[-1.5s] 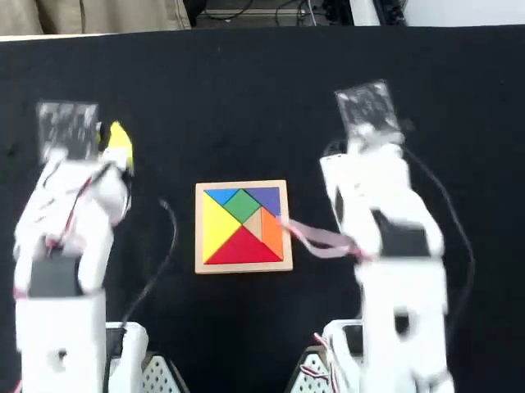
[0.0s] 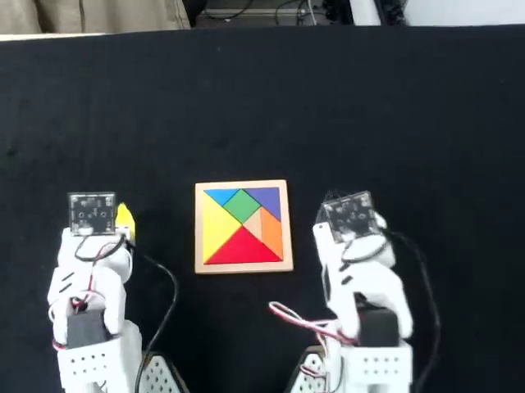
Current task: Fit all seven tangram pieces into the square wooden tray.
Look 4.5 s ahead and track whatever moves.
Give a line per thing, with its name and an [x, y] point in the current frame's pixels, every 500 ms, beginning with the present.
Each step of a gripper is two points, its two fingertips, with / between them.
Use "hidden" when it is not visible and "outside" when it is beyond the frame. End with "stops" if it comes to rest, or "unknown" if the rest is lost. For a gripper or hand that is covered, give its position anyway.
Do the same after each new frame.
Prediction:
left gripper: [122, 204]/[109, 205] [133, 241]/[121, 242] [136, 261]/[128, 262] stops
right gripper: [329, 193]/[339, 192] [327, 233]/[335, 230] [328, 249]/[335, 246] [334, 249]/[341, 248] stops

